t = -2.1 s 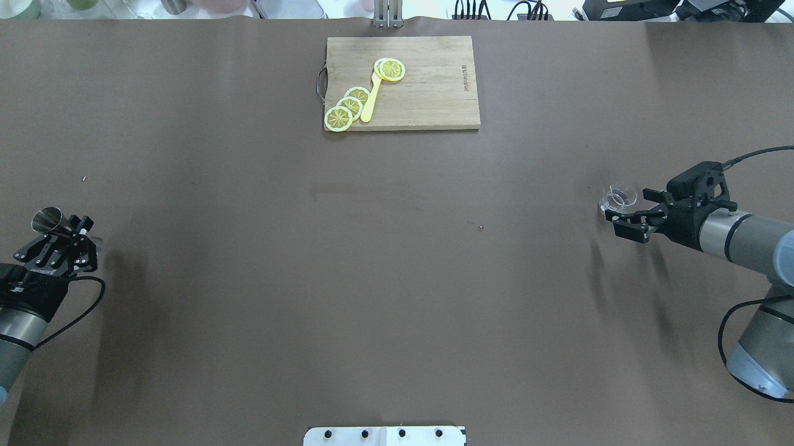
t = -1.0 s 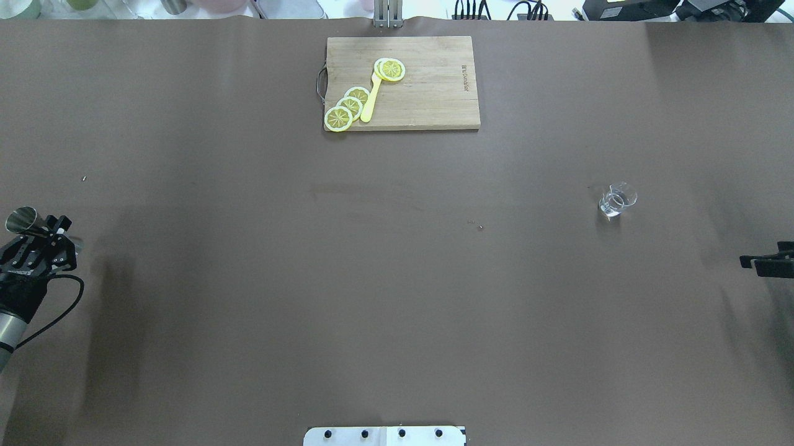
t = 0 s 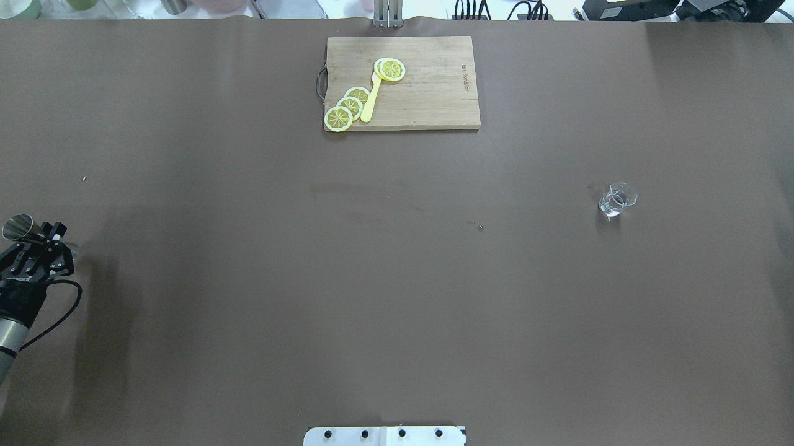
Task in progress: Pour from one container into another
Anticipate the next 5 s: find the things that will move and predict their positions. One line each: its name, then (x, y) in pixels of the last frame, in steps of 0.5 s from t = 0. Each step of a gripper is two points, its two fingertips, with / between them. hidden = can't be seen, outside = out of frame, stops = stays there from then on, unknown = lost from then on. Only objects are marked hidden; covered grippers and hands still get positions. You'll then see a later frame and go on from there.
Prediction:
steel double jigger: (40, 237) (37, 239) (35, 239) (39, 241) (48, 241) (54, 241) (61, 240) stops
robot's left gripper: (53, 224)/(63, 224) (50, 227)/(60, 227) (48, 227)/(58, 227) (51, 228)/(61, 228) (58, 228)/(68, 228) (63, 228)/(73, 228) (72, 228)/(83, 228) (73, 228)/(90, 228) (56, 233)/(102, 233) (56, 233)/(103, 233) (47, 229)/(96, 230)
robot's right gripper: outside outside outside outside outside outside outside outside outside (791, 163)/outside (785, 166)/outside

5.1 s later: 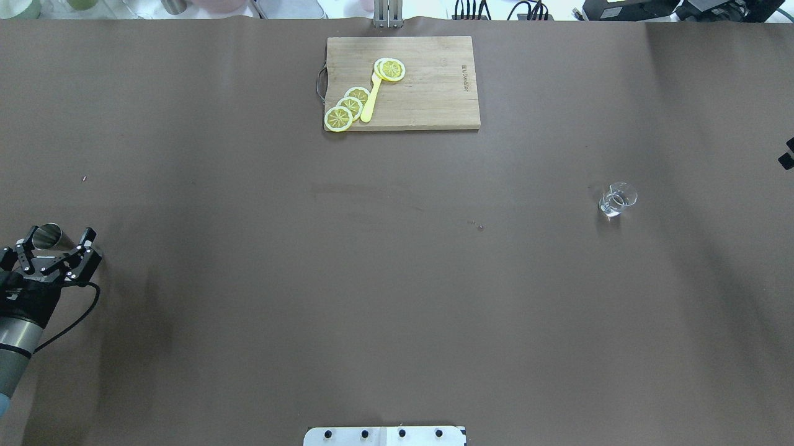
robot's left gripper: (42, 228)/(91, 230) (15, 221)/(67, 224) outside/(55, 215) (17, 181)/(78, 199) (102, 134)/(158, 157) (143, 105)/(195, 129) (184, 83)/(233, 106) (159, 82)/(210, 107) (129, 76)/(177, 106) (75, 66)/(118, 94) outside/(0, 105)
robot's right gripper: (783, 166)/outside (780, 166)/outside (781, 167)/outside (781, 167)/outside (781, 168)/outside (782, 170)/outside (787, 179)/outside (793, 181)/outside outside outside outside

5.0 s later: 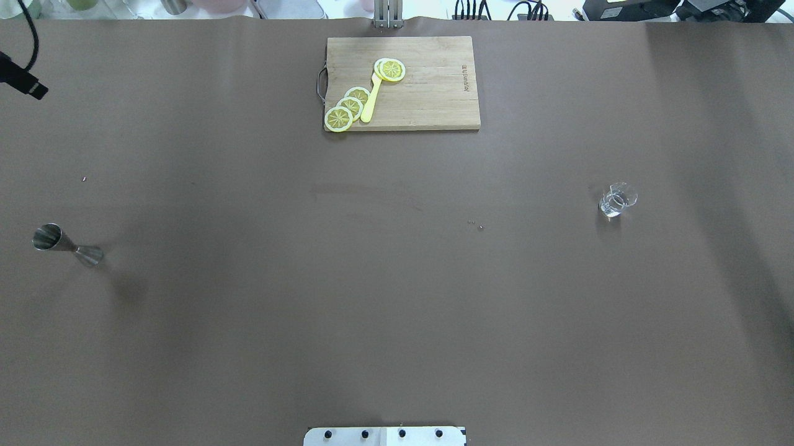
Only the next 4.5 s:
robot's left gripper: outside/(7, 102) outside outside outside outside outside outside outside stops

